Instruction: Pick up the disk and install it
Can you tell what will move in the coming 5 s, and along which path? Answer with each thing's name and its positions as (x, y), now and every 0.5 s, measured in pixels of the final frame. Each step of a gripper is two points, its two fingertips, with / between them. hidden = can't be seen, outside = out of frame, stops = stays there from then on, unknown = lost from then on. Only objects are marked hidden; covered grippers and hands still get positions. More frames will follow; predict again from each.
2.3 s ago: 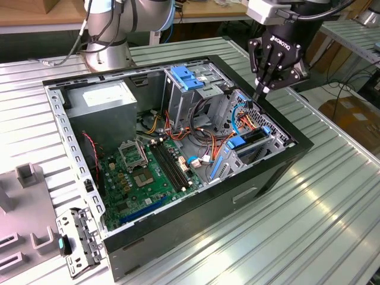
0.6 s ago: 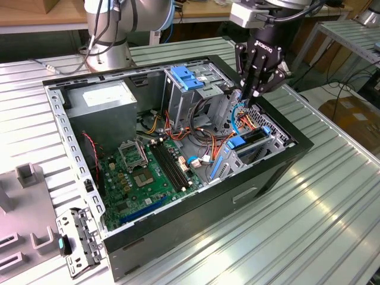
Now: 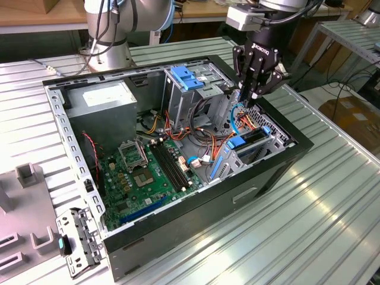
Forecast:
gripper: (243, 100)/(250, 105) (246, 104)/(246, 104) (249, 106)/(249, 107) (249, 108)/(253, 111) (250, 110)/(252, 112) (252, 113)/(255, 115) (253, 117)/(255, 118) (250, 118)/(252, 119) stops

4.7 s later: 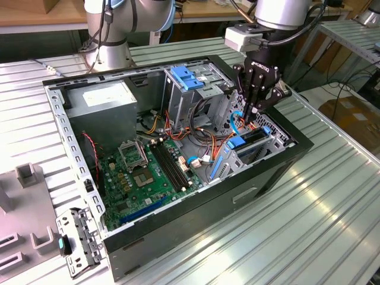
gripper: (248, 117)/(250, 119) (248, 117)/(250, 119) (247, 117)/(249, 119) (249, 117)/(250, 119) (249, 119)/(251, 121) (250, 123)/(252, 125) (251, 125)/(253, 127) stops

